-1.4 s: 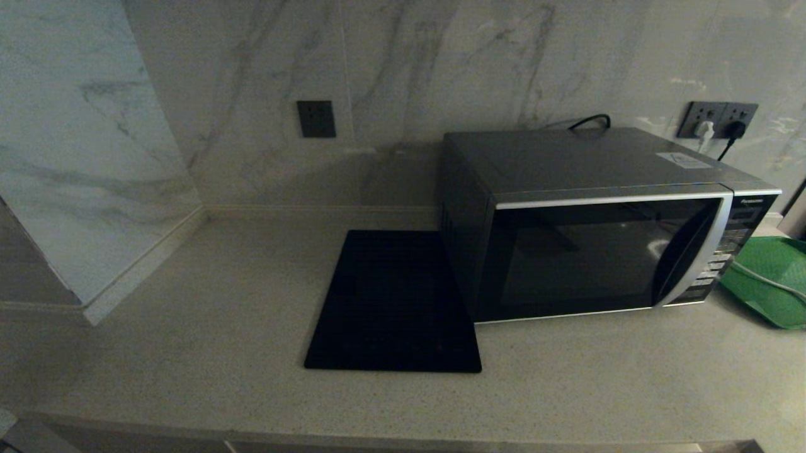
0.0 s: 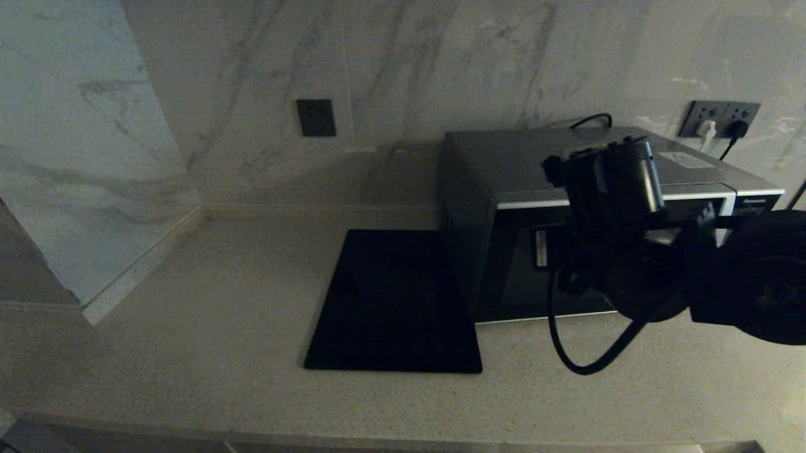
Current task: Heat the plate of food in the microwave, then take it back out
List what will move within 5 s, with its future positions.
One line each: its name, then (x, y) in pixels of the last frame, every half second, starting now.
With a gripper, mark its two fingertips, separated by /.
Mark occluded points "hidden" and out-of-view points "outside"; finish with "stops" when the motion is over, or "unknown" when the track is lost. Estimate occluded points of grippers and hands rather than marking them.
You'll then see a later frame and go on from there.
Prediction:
robot's right gripper: (565, 228)/(567, 228) (527, 223)/(529, 223) (506, 224)/(507, 224) (492, 226)/(494, 225) (497, 220)/(499, 220) (499, 209)/(500, 209) (584, 182)/(586, 182) outside outside outside outside

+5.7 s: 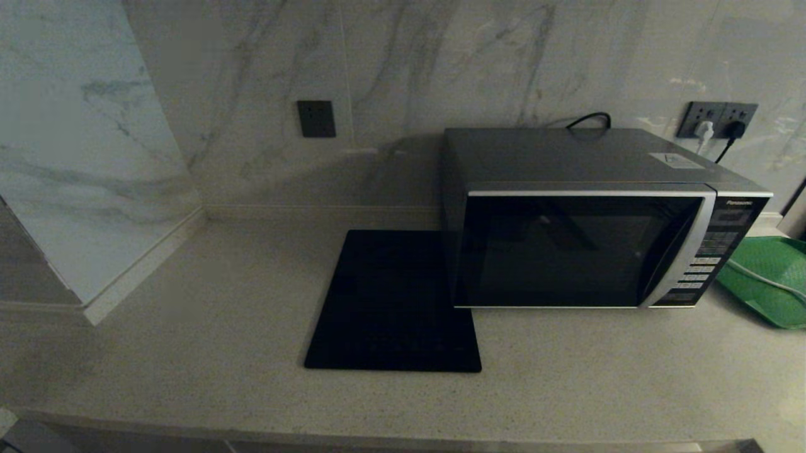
robot's right gripper: outside outside outside outside outside outside outside outside outside (759, 221)/outside (709, 248)/(783, 257)

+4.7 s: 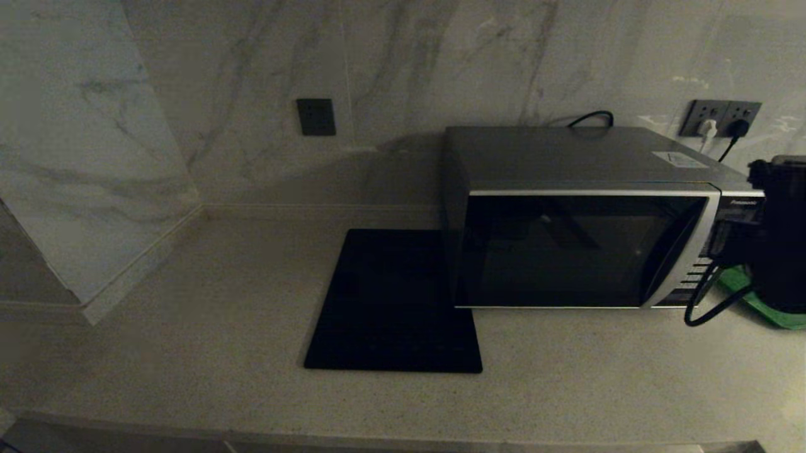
robot's right gripper: (729, 228)/(791, 237) (728, 252)/outside (802, 263)/outside (737, 260)/outside (683, 259)/(766, 278) (676, 242)/(755, 262) (671, 258)/(722, 270) (678, 260)/(680, 260) (682, 259)/(684, 260) (664, 255)/(702, 264) (661, 246)/(719, 261)

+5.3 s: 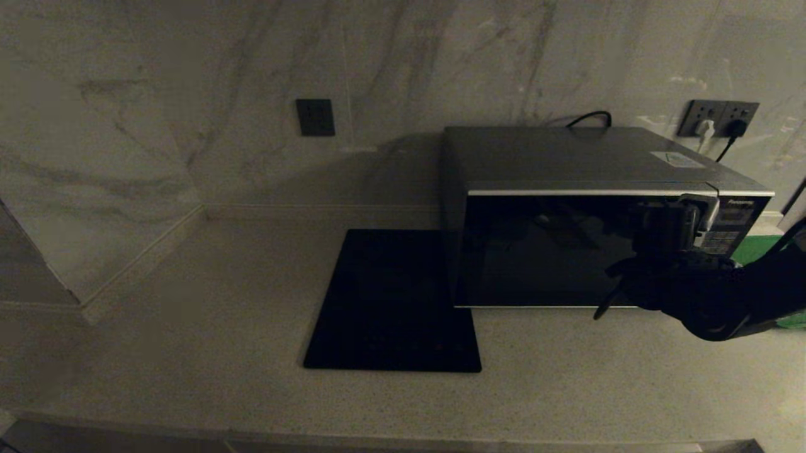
silver microwave oven: (597, 218) (597, 218) (597, 219) (603, 221) (606, 221) (608, 221) stops
robot's right gripper: (668, 245)/(728, 262) (662, 253)/(721, 269) (670, 256)/(728, 273) (680, 252)/(739, 270) (684, 256)/(746, 275) (684, 263)/(750, 282) (693, 261)/(760, 282) (694, 260)/(760, 282) (704, 265)/(740, 277) (716, 270)/(725, 273) (728, 268)/(736, 271)

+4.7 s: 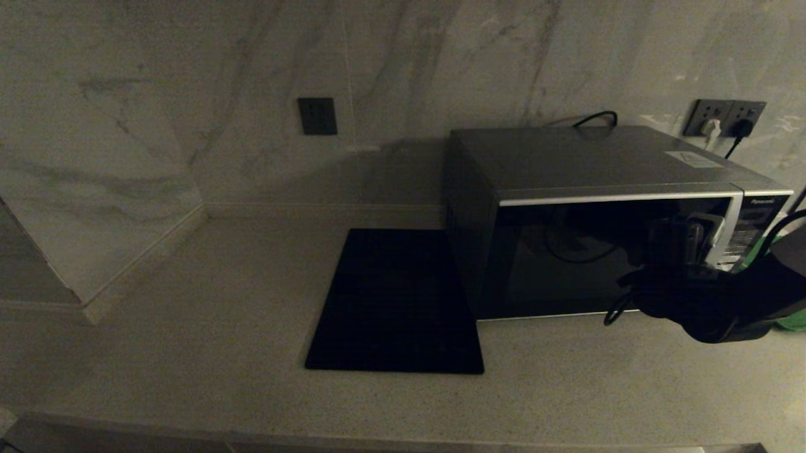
silver microwave oven: (612, 221) (616, 223) (620, 225) (622, 231) (624, 238) stops
robot's right gripper: (717, 269)/(726, 272) (740, 268)/(749, 271) (759, 276)/(769, 281) (776, 282)/(785, 286) (800, 301)/outside (768, 304)/(770, 304) (751, 295)/(753, 296) (753, 281)/(756, 281) outside outside outside

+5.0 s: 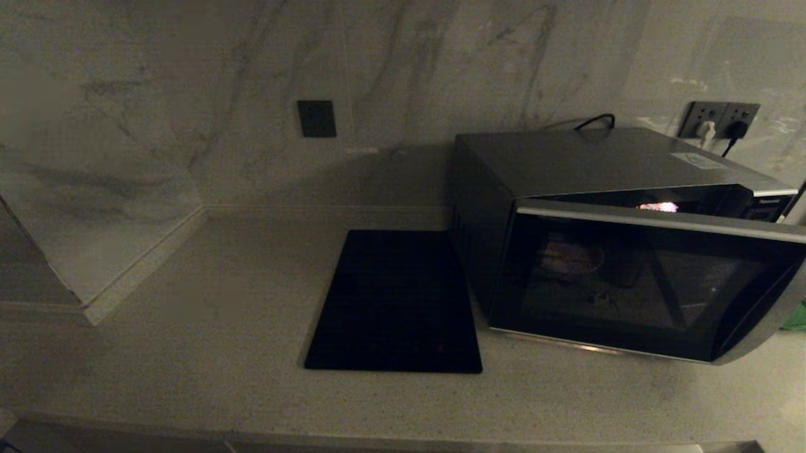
silver microwave oven: (623, 240) (623, 240) (623, 240) (623, 240) (623, 240) (623, 240) (623, 240) (624, 244) (626, 254) (627, 267) (626, 274)
robot's right gripper: outside outside outside (791, 154)/(794, 155) (792, 174)/(794, 175) (781, 194)/(783, 195) (772, 210)/(774, 211) (779, 223)/(781, 224) (791, 249)/(793, 250) (776, 277)/(778, 278) (787, 309)/(790, 310)

